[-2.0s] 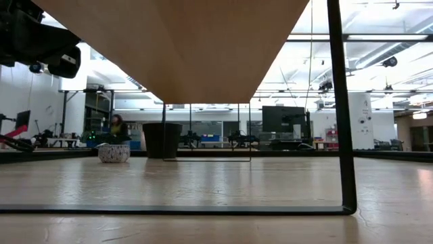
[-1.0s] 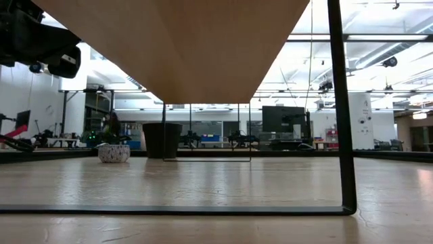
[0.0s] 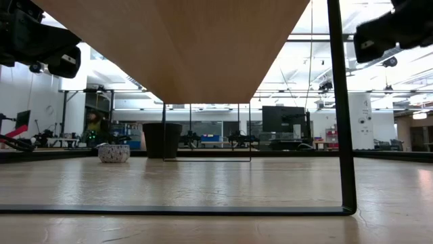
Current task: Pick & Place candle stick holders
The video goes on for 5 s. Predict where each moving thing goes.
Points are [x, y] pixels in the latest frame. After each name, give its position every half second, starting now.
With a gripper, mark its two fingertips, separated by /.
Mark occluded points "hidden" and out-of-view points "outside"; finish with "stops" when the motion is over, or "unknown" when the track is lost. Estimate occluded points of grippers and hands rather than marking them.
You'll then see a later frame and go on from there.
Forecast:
robot's left gripper: [77, 42]/[76, 41] [85, 33]/[84, 32] [90, 6]/[90, 5] [78, 39]/[78, 38] [3, 53]/[3, 52] outside outside outside outside outside outside
robot's right gripper: [360, 29]/[360, 29] [370, 27]/[370, 27] [360, 33]/[360, 33] stops

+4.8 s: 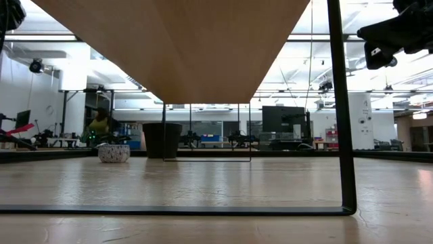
black candle holder: hidden hidden [4, 109] [61, 37] hidden hidden hidden hidden hidden hidden hidden
robot's left gripper: outside outside outside outside outside [162, 5]/[162, 5] [191, 31]/[191, 30] [201, 40]/[202, 39] [200, 44]/[201, 44] stops

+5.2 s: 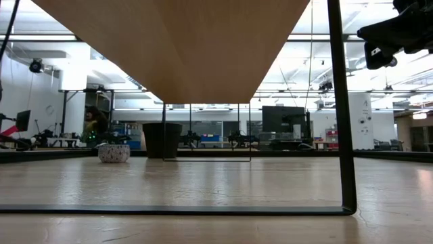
robot's left gripper: [199, 45]/[203, 41] [182, 44]/[185, 40] [128, 33]/[125, 25] [1, 23]/outside outside outside outside outside outside outside outside

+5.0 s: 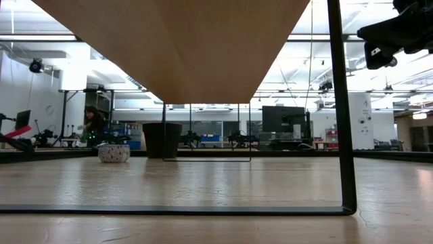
robot's left gripper: outside outside outside outside outside [94, 5]/[92, 3] [86, 75]/[87, 74] [99, 101]/[107, 100] [107, 119]/[116, 118] [107, 132]/[115, 131] [107, 134]/[113, 133]

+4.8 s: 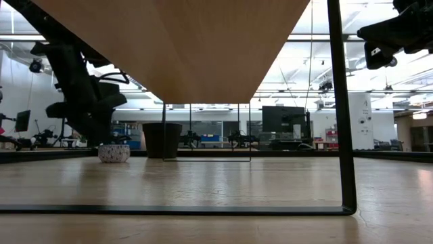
white speckled candle holder: [114, 153] [114, 153] [111, 151] [106, 151] [104, 129] [83, 49] hidden hidden hidden hidden hidden
robot's left gripper: [104, 135]/[112, 134] [107, 134]/[113, 133] [103, 140]/[108, 139] [106, 139]/[107, 139] [106, 121]/[106, 121] [98, 51]/[98, 51] [105, 6]/[105, 6] outside outside outside outside

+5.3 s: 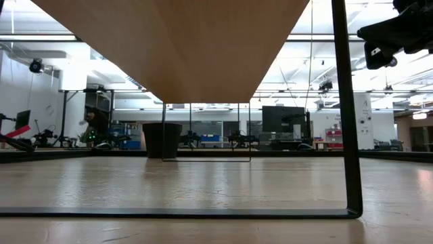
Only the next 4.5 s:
robot's left gripper: outside outside outside [91, 18]/[91, 18] [82, 26]/[82, 26] [81, 46]/[81, 46] stops

